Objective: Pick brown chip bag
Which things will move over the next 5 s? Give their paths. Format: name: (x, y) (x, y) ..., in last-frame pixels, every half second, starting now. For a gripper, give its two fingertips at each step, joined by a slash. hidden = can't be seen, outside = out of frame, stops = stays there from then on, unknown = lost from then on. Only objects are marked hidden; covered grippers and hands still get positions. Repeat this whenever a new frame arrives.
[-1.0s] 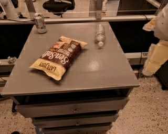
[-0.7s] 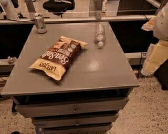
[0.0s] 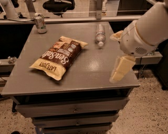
robot gripper with yellow fingers: (112, 81)/(111, 38) (91, 77)/(91, 36) (75, 73)/(76, 34) (67, 75)/(69, 39) (62, 76)/(66, 43) (58, 67)/(60, 51) (57, 62)/(58, 54) (56, 57)/(57, 52) (53, 49)/(53, 46) (51, 41)/(51, 38) (54, 44)/(54, 41)

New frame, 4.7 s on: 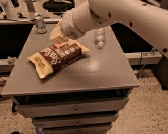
brown chip bag: (58, 57) (58, 57) (58, 57) (58, 57) (58, 57) (58, 57) (58, 56) (57, 54) (49, 50) (39, 43) (36, 40)
robot gripper with yellow fingers: (50, 39)/(51, 36) (56, 46)/(56, 43) (59, 59)/(60, 42) (60, 70)/(62, 38) (58, 73)/(61, 38) (56, 73)/(59, 40) (52, 68)/(55, 46) (48, 60)/(51, 48) (40, 48)/(41, 41) (29, 36)/(31, 31) (26, 32)/(27, 27)

